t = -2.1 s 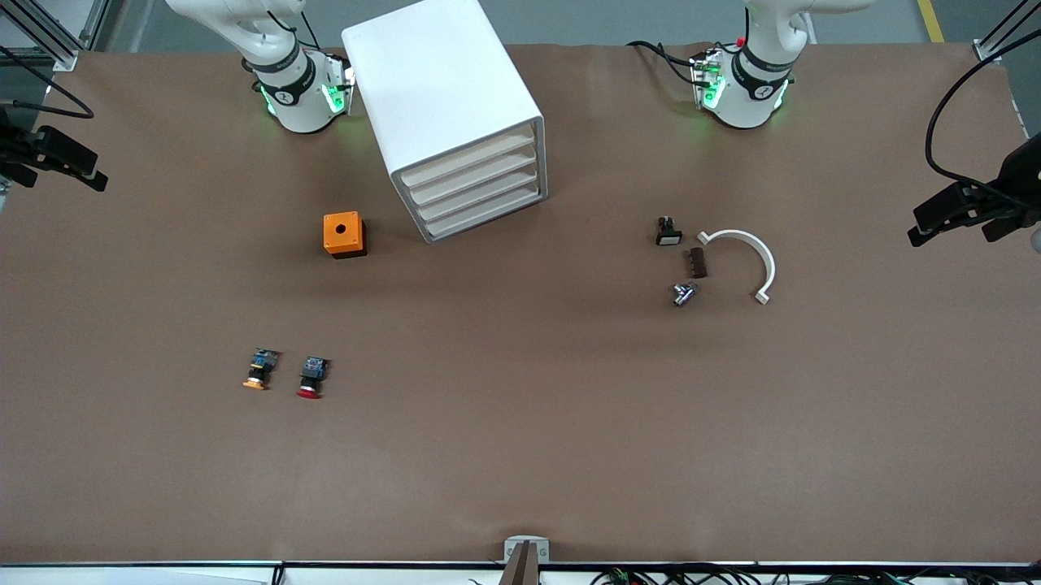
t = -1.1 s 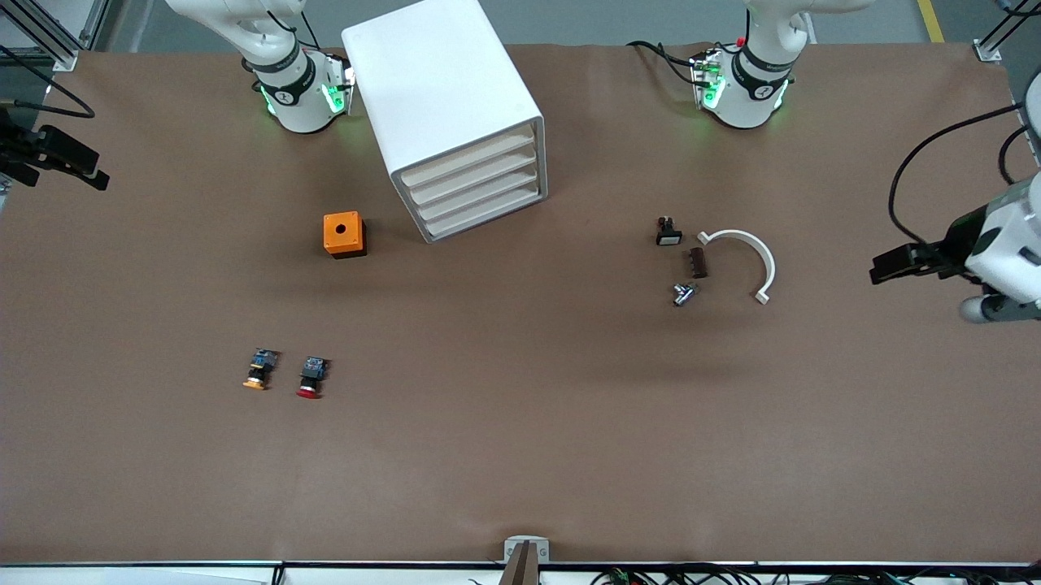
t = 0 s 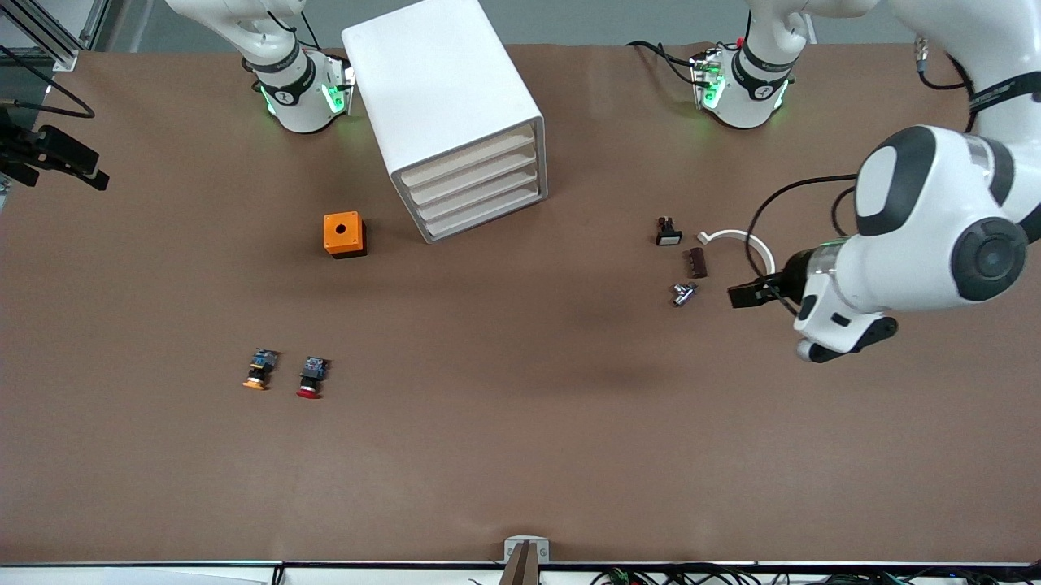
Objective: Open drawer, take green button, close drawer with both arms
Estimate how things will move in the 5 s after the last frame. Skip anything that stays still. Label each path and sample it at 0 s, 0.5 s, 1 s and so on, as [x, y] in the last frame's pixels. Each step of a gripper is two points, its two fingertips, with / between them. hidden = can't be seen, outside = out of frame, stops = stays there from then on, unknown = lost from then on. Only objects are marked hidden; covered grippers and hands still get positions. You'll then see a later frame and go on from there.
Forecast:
white drawer: [467, 172] [467, 172] [467, 172] [467, 172] [467, 172] [467, 172] [467, 172] [467, 172] [467, 173] [469, 176] [480, 201]
robot's left gripper: [729, 294]/[778, 276] [625, 307]/[654, 265] [568, 296]/[578, 251] [530, 263]/[531, 226] [522, 237]/[520, 218] [516, 208]/[514, 194] [516, 187]/[515, 173] [514, 175]/[513, 165] [514, 170]/[513, 166] [516, 175]/[516, 172] [533, 204]/[533, 200]
robot's right gripper: [38, 180]/[103, 184] [38, 180]/[104, 184] [39, 180]/[104, 184] [39, 180]/[104, 184] [39, 180]/[104, 184] [39, 180]/[104, 184] [39, 180]/[104, 184] [39, 180]/[104, 184] [39, 180]/[104, 184] [44, 188]/[109, 192] [104, 247]/[161, 251]

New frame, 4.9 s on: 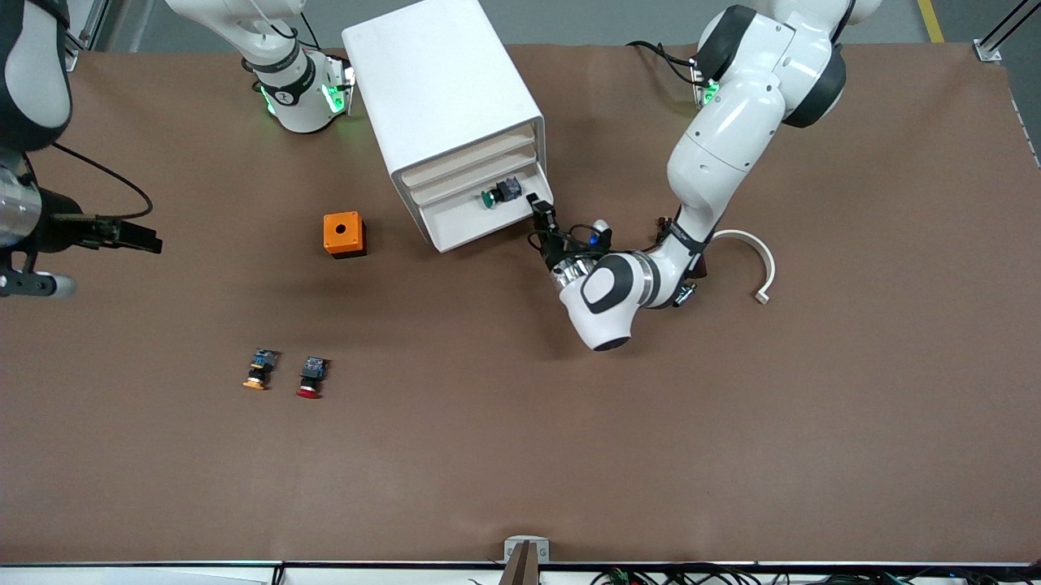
green push button: [501, 193] [512, 215] [514, 218] [514, 218] [514, 218] [514, 218] [514, 218] [515, 218] [499, 237] [434, 300] [368, 359]
white drawer: [478, 197] [488, 218] stops
robot's left gripper: [529, 198]/[529, 195] [545, 222]/[545, 218] [546, 235]/[546, 221] [531, 266]/[548, 231] [546, 304]/[575, 266] [578, 344]/[612, 313] [599, 366]/[639, 340] [603, 375]/[644, 350] [601, 372]/[642, 348] [592, 366]/[632, 343] [544, 332]/[585, 315]
robot's right gripper: [99, 242]/[156, 246] [171, 242]/[223, 262] [356, 237]/[395, 270] [456, 226]/[485, 261] [487, 215]/[512, 249] [500, 210]/[523, 244] [507, 209]/[528, 242] [515, 217]/[525, 234] [513, 224]/[525, 241] [429, 290]/[449, 300] [366, 350]/[387, 353]

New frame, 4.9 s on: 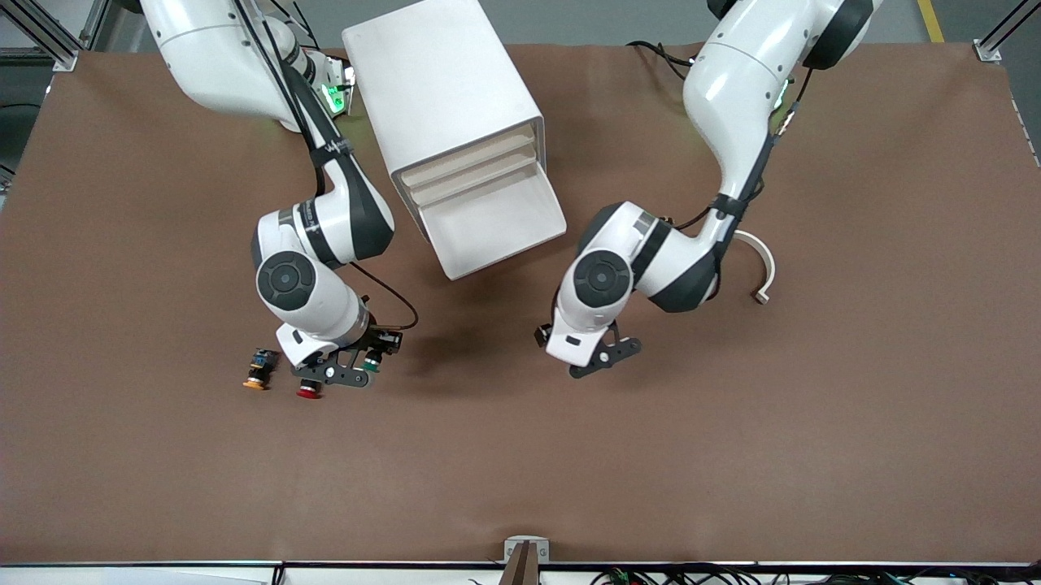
white drawer: [490, 221] [490, 221] [490, 221] [485, 212] [480, 202] [473, 186] [468, 174] stops
robot's left gripper: [552, 338]/[593, 320] [516, 309]/[558, 296] [500, 293]/[542, 281] [486, 273]/[527, 262] [474, 254]/[514, 242] [463, 235]/[501, 221] [450, 219]/[487, 203] [450, 220]/[488, 204] [480, 248]/[520, 229] [611, 215]/[667, 201] [789, 196]/[852, 190]
robot's right gripper: [367, 345]/[388, 349] [374, 360]/[394, 361] [360, 365]/[380, 365] [347, 369]/[367, 370] [351, 374]/[371, 374] [345, 377]/[375, 377] [312, 374]/[357, 374] [209, 317]/[262, 319] [119, 277]/[177, 277] [76, 269]/[135, 271] [49, 257]/[113, 260]

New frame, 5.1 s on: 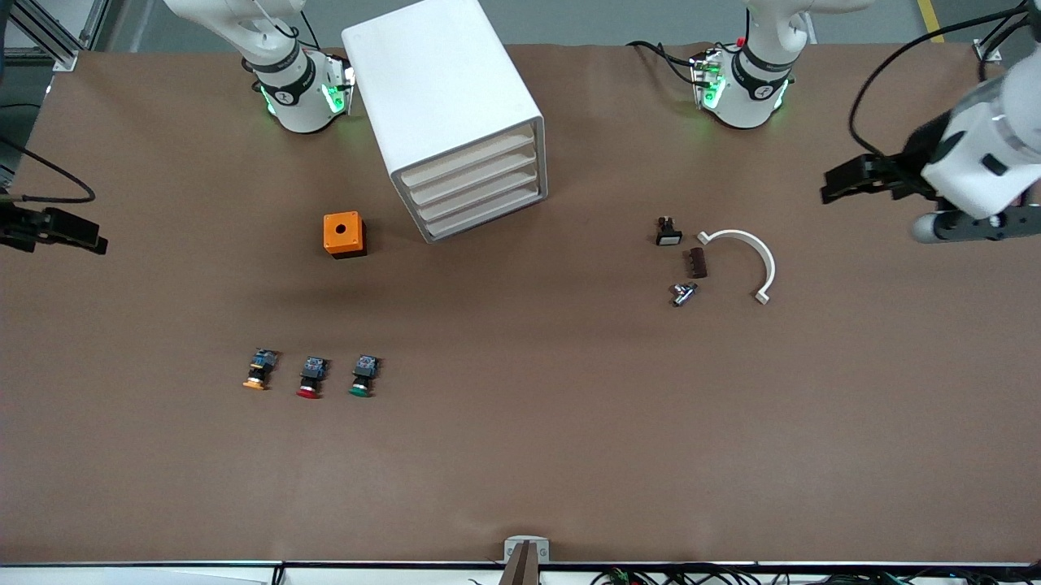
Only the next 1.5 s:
robot's left gripper: [821, 197]/[885, 193] [872, 217]/[936, 215] [884, 248]/[949, 245] [886, 247]/[953, 245]
robot's right gripper: [37, 247]/[103, 249] [28, 218]/[97, 219] [24, 207]/[94, 207] [33, 194]/[101, 194]

